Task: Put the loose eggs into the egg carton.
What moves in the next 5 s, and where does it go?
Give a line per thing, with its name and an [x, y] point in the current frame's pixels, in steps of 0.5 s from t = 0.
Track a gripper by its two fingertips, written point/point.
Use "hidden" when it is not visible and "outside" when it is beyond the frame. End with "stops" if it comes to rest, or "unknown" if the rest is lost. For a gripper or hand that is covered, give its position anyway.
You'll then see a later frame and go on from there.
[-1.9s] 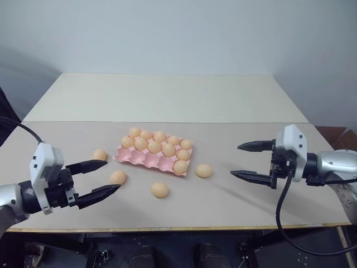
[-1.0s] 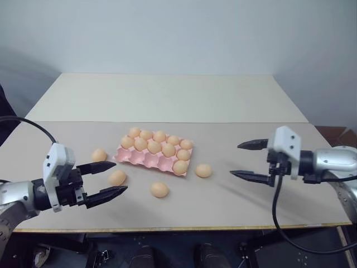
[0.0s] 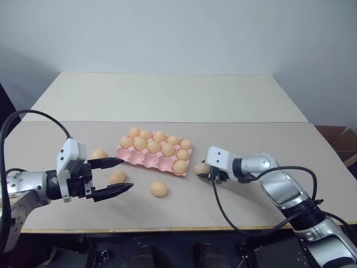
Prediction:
brown egg: [202, 169] [184, 166] [165, 162] [163, 164] [163, 164] [163, 164] [162, 164] [162, 164] hidden hidden hidden
brown egg: [159, 189] [157, 190] [156, 190] [157, 190] [157, 190] [157, 190] [156, 190] [155, 190] [148, 175] [146, 167] [146, 162]
left gripper: [124, 161]/[134, 184] [122, 161]/[131, 184] [119, 161]/[129, 184] [109, 163]/[119, 187] [92, 165]/[102, 189] [93, 162]/[104, 188] [96, 165]/[107, 190] [97, 166]/[108, 191] [96, 165]/[107, 191] [96, 164]/[108, 188] [96, 161]/[109, 184]
right gripper: [201, 162]/[196, 175] [182, 157]/[178, 171] [162, 151]/[159, 168] [181, 148]/[179, 175] [221, 159]/[219, 188] [196, 161]/[193, 190] [157, 170]/[153, 199] [150, 183]/[147, 205] [146, 167]/[140, 183] [161, 153]/[153, 170] [181, 140]/[171, 160]

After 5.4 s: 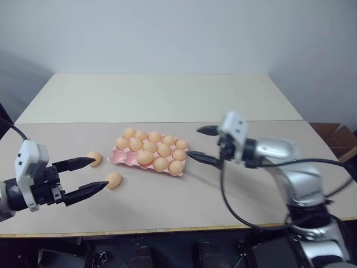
brown egg: [161, 164] [163, 164] [163, 164] [164, 163] [165, 163] [166, 164] stops
brown egg: [145, 158] [147, 158] [147, 158] [149, 157] [150, 157] [151, 157] [151, 157] [151, 157] [151, 158] stops
brown egg: [94, 159] [96, 158] [96, 157] [98, 157] [100, 155] [100, 155] [98, 154] [121, 148] [137, 147] [136, 149] [136, 152]
left gripper: [96, 160]/[109, 181] [93, 163]/[106, 183] [88, 175]/[103, 196] [74, 169]/[90, 185] [85, 148]/[105, 155] [96, 150]/[113, 155] [95, 150]/[110, 154] [118, 144]/[132, 151] [134, 142]/[147, 152] [134, 143]/[146, 154] [132, 141]/[144, 154]
right gripper: [196, 130]/[186, 152] [223, 150]/[216, 175] [224, 153]/[219, 179] [213, 155]/[208, 183] [213, 152]/[207, 180] [218, 147]/[211, 176] [221, 144]/[212, 173] [220, 141]/[209, 169] [219, 138]/[207, 165] [217, 136]/[205, 164] [215, 135]/[203, 162]

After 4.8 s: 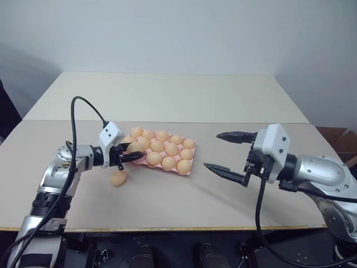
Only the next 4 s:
brown egg: [136, 149] [137, 157] [138, 157] [139, 156] [140, 156] [141, 156] [141, 156] [139, 156] [138, 157]
brown egg: [118, 178] [116, 179] [116, 178] [118, 178] [117, 175] [113, 162] [112, 151] [123, 149] [124, 153]
left gripper: [133, 143]/[145, 154] [131, 138]/[142, 155] [84, 155]/[97, 173] [77, 172]/[92, 190] [103, 164]/[117, 179] [104, 155]/[118, 165] [108, 147]/[121, 153] [118, 142]/[131, 149] [108, 139]/[123, 152]
right gripper: [216, 136]/[204, 164] [215, 133]/[201, 161] [229, 137]/[218, 164] [239, 147]/[231, 173] [238, 147]/[230, 174] [236, 147]/[228, 176] [233, 148]/[226, 178] [231, 151]/[224, 181] [230, 152]/[222, 182]

